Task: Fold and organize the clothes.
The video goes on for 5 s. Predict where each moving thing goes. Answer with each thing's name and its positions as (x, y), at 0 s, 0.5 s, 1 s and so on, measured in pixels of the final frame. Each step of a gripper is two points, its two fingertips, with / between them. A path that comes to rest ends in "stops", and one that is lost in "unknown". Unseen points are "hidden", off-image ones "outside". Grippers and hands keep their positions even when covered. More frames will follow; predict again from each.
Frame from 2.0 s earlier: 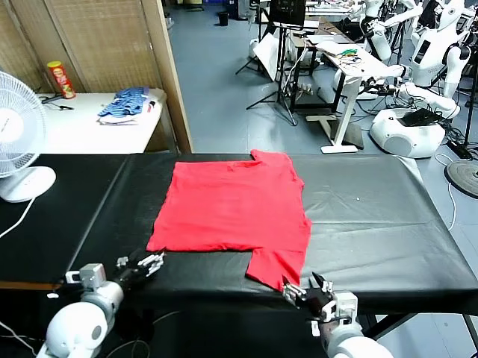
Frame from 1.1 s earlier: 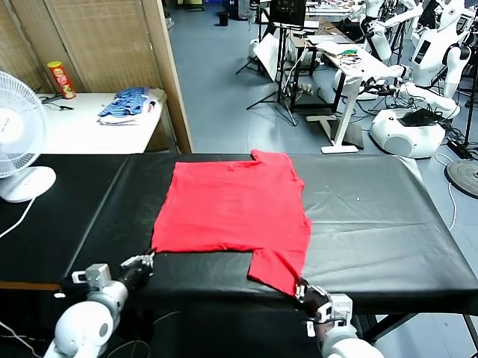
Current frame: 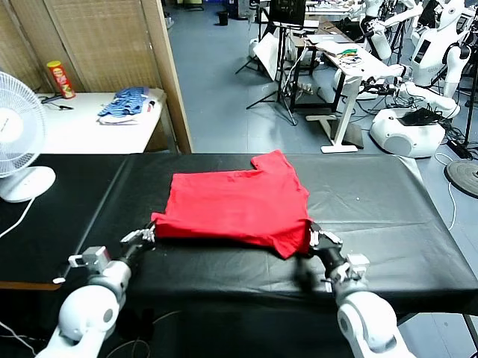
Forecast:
red T-shirt: (240, 204) (239, 201) (238, 200) (238, 202) (237, 207) (236, 214) (234, 230) stops
robot's left gripper: (154, 218)/(156, 217) (156, 214)/(158, 214) (145, 222)/(171, 222) (152, 229)/(175, 227) (161, 232)/(163, 232) (150, 249)/(153, 249) (145, 262)/(162, 266) (137, 217)/(164, 219) (151, 198)/(174, 196) (160, 202)/(173, 201) (163, 196)/(165, 196)
robot's right gripper: (305, 210)/(303, 210) (302, 207)/(294, 208) (318, 228)/(292, 234) (304, 236)/(298, 237) (313, 236)/(310, 237) (314, 266)/(311, 266) (330, 253)/(302, 259) (324, 190)/(298, 193) (304, 178)/(281, 180) (288, 183)/(280, 183) (283, 172)/(281, 172)

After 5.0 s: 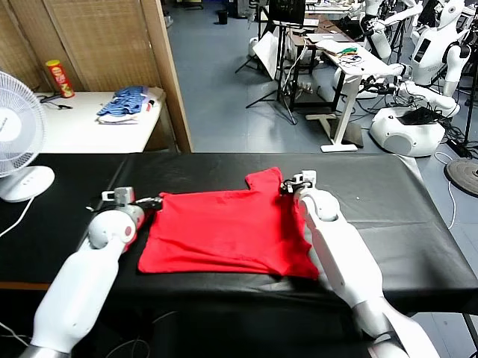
red T-shirt: (233, 229) (229, 229) (228, 237) (227, 243) (228, 244) (228, 244) (228, 244) (231, 243) stops
robot's left gripper: (163, 196)/(165, 196) (157, 197)/(159, 197) (147, 209)/(150, 210) (145, 235)/(148, 235) (135, 234)/(162, 236) (148, 220)/(173, 218) (161, 221)/(171, 220) (157, 216)/(159, 216) (143, 216)/(165, 216) (147, 230)/(172, 228) (164, 239)/(168, 238)
robot's right gripper: (283, 172)/(281, 172) (294, 188)/(292, 188) (297, 223)/(295, 224) (301, 235)/(295, 237) (326, 208)/(299, 211) (310, 212)/(285, 214) (297, 215)/(286, 216) (299, 215)/(297, 215) (318, 215)/(295, 217) (318, 211)/(292, 213) (318, 207)/(291, 208)

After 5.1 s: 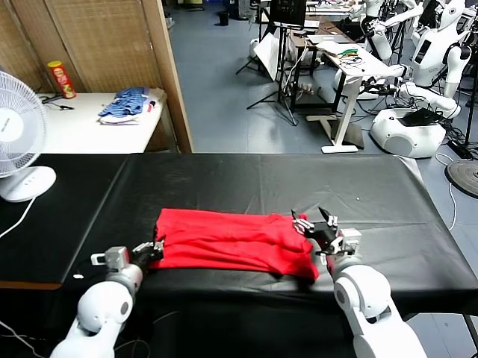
red T-shirt: (234, 242) (176, 234) (191, 235) (200, 235) (202, 236) (202, 236) (202, 236) (202, 236) (202, 236) (205, 234) (154, 224)
robot's left gripper: (163, 237)/(166, 237) (106, 214)/(110, 215) (163, 219)/(166, 219) (211, 223)/(213, 223) (227, 226)/(248, 228) (186, 208)/(214, 213) (157, 219)/(185, 222) (153, 219)/(178, 216) (162, 230)/(178, 220) (171, 227)/(174, 226) (133, 218)/(136, 218)
robot's right gripper: (319, 206)/(291, 208) (321, 208)/(293, 209) (324, 214)/(296, 215) (324, 217)/(295, 218) (314, 216)/(287, 219) (270, 207)/(244, 216) (251, 210)/(227, 222) (267, 204)/(241, 213) (290, 207)/(261, 212) (293, 208)/(264, 213) (309, 214)/(279, 219)

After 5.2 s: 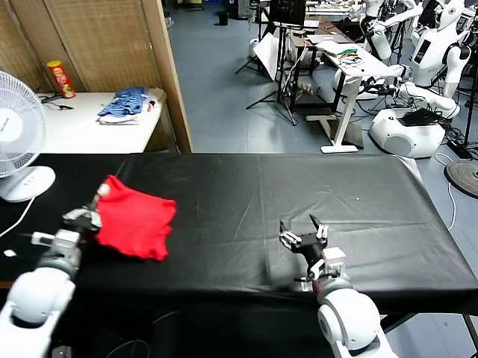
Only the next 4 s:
red T-shirt: (134, 220) (127, 219) (144, 226) (162, 233) (163, 233) (172, 230) (182, 227) stops
robot's left gripper: (105, 205)/(108, 206) (110, 194)/(113, 195) (194, 222)/(205, 227) (168, 206)/(199, 217) (148, 215)/(180, 224) (138, 218)/(171, 226) (128, 223)/(161, 228) (130, 242)/(162, 245) (127, 271)/(160, 273)
robot's right gripper: (309, 214)/(279, 219) (308, 217)/(278, 222) (288, 230)/(260, 236) (237, 223)/(212, 224) (213, 220)/(198, 218) (213, 208)/(211, 209) (264, 197)/(247, 212) (328, 235)/(298, 243) (344, 282)/(308, 285)

